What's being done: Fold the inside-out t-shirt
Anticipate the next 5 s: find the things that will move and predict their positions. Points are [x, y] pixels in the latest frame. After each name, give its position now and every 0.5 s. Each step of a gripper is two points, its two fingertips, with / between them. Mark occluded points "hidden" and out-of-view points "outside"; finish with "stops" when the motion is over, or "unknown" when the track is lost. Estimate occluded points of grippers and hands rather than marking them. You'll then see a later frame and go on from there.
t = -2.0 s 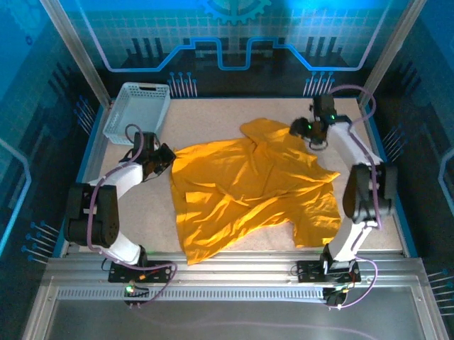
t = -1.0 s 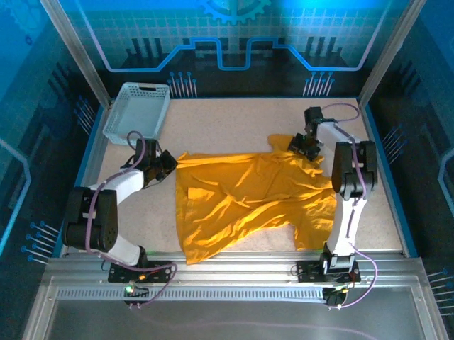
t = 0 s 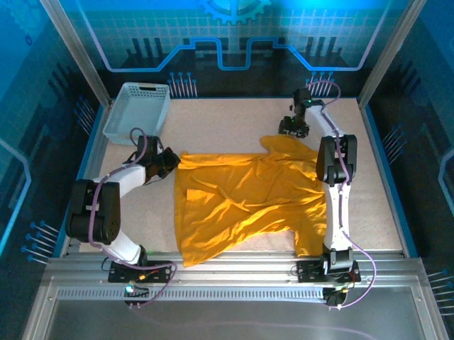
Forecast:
robot's left gripper: [178, 161]/[178, 161] [178, 161]/[178, 161] [178, 158]/[178, 157] [171, 138]/[171, 138] [167, 140]/[167, 140] [169, 182]/[169, 181] [167, 178]/[168, 178] [167, 176]/[168, 176] [167, 176]/[168, 175] [167, 174]/[167, 174] [167, 171]/[167, 170]
robot's right gripper: [282, 134]/[293, 136] [275, 137]/[286, 138] [281, 139]/[282, 139] [312, 105]/[312, 105] [316, 131]/[316, 131] [302, 194]/[315, 199] [311, 177]/[321, 182] [304, 192]/[311, 195] [301, 194]/[310, 197] [305, 194]/[314, 197] [311, 196]/[311, 196]

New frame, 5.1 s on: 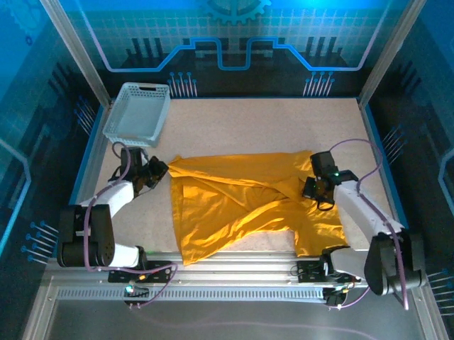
orange t-shirt: [255, 201] [254, 191] [259, 172] [268, 148] [267, 142] [258, 148] [250, 153] [245, 160] [241, 159] [240, 156] [240, 162]
robot's left gripper: [166, 168]/[167, 168] [163, 134]/[163, 133] [165, 117]/[165, 117] [158, 99]/[158, 98] [138, 88]/[138, 88] [121, 83]/[122, 83] [150, 99]/[150, 99] [166, 115]/[166, 115] [162, 103]/[162, 102] [158, 101]/[159, 101] [162, 116]/[163, 116]
robot's right gripper: [314, 194]/[314, 194] [335, 127]/[335, 127] [342, 74]/[342, 74] [379, 43]/[380, 43] [445, 40]/[446, 40] outside [361, 33]/[361, 33] [313, 71]/[313, 71] [306, 80]/[306, 80] [305, 57]/[306, 57] [295, 85]/[295, 85]

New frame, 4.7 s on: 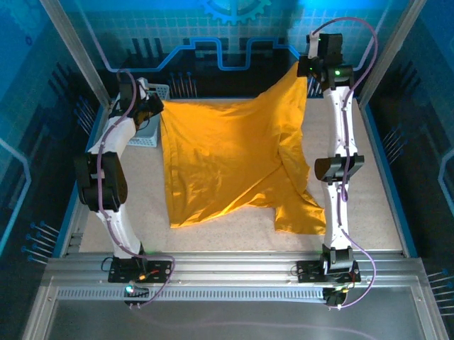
orange t-shirt: [240, 155] [240, 166] [241, 172] [241, 176] stops
robot's left gripper: [159, 103]/[159, 103] [162, 121]/[162, 121] [163, 143]/[164, 142] [159, 157]/[159, 157] [163, 169]/[164, 169] [163, 169]/[163, 169] [158, 179]/[163, 173] [160, 147]/[170, 140] [170, 159]/[179, 153] [170, 160]/[179, 155] [169, 162]/[176, 156]
robot's right gripper: [303, 62]/[303, 62] [293, 97]/[294, 97] [299, 113]/[300, 114] [313, 114]/[313, 114] [325, 116]/[325, 116] [309, 145]/[310, 145] [314, 153]/[320, 155] [301, 119]/[314, 122] [292, 122]/[303, 124] [294, 132]/[297, 133] [312, 127]/[312, 127]

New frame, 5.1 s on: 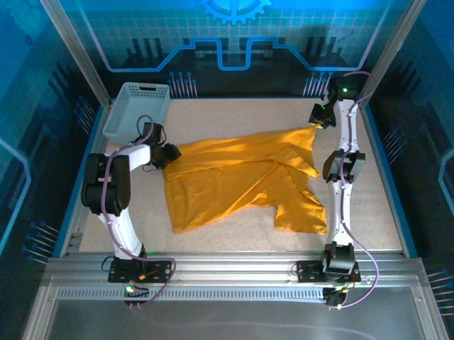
robot's left gripper: [169, 162]/[177, 156] [159, 152]/[173, 144] [165, 185]/[179, 178] [166, 178]/[180, 170] [166, 177]/[180, 170] [167, 184]/[178, 178] [173, 192]/[182, 188] [171, 197]/[182, 191] [174, 196]/[179, 194] [173, 192]/[173, 192] [168, 197]/[168, 197]
robot's right gripper: [311, 124]/[314, 126] [317, 112]/[328, 115] [332, 86]/[348, 89] [311, 79]/[328, 80] [313, 122]/[339, 116] [294, 159]/[311, 161] [293, 163]/[308, 168] [293, 162]/[308, 168] [292, 166]/[306, 172] [289, 171]/[303, 176] [298, 166]/[311, 172]

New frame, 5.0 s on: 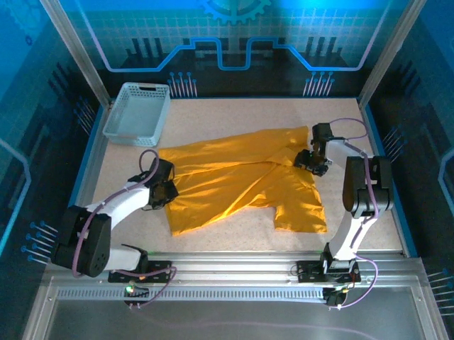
robot's left gripper: [168, 197]/[168, 197] [162, 196]/[162, 195] [163, 195]/[163, 195] [157, 196]/[158, 196] [153, 200]/[160, 194] [162, 211]/[176, 204] [161, 241]/[175, 234] [165, 236]/[178, 230] [167, 231]/[180, 224] [166, 231]/[169, 229] [166, 228]/[167, 228]
robot's right gripper: [298, 166]/[311, 172] [304, 157]/[315, 163] [284, 168]/[294, 172] [298, 158]/[307, 164] [302, 159]/[312, 165] [303, 176]/[318, 182] [308, 198]/[323, 204] [309, 202]/[325, 209] [309, 202]/[325, 209] [311, 208]/[327, 216] [297, 216]/[311, 221]

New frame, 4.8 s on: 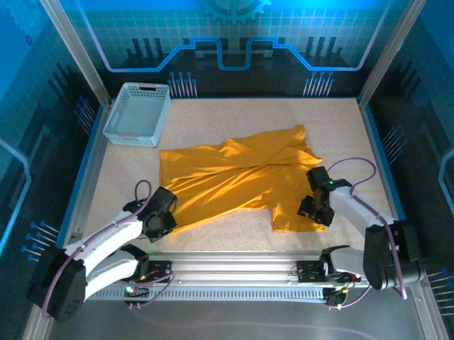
orange t-shirt: [241, 180] [241, 179] [243, 177] [242, 175] [241, 175] [240, 175] [240, 174] [239, 169] [237, 163] stops
robot's left gripper: [166, 229]/[167, 229] [166, 225]/[167, 225] [156, 197]/[156, 197] [152, 185]/[153, 185] [149, 184]/[150, 183] [149, 184]/[150, 183] [156, 191]/[156, 191] [157, 206]/[157, 206] [157, 167]/[158, 167] [156, 160]/[156, 160] [153, 162]/[159, 158]
robot's right gripper: [304, 214]/[319, 221] [292, 215]/[306, 219] [298, 214]/[314, 219] [297, 223]/[313, 227] [296, 224]/[310, 227] [301, 221]/[303, 222] [317, 203]/[317, 203] [325, 189]/[325, 189] [307, 148]/[307, 149] [302, 128]/[302, 128] [294, 129]/[304, 131]

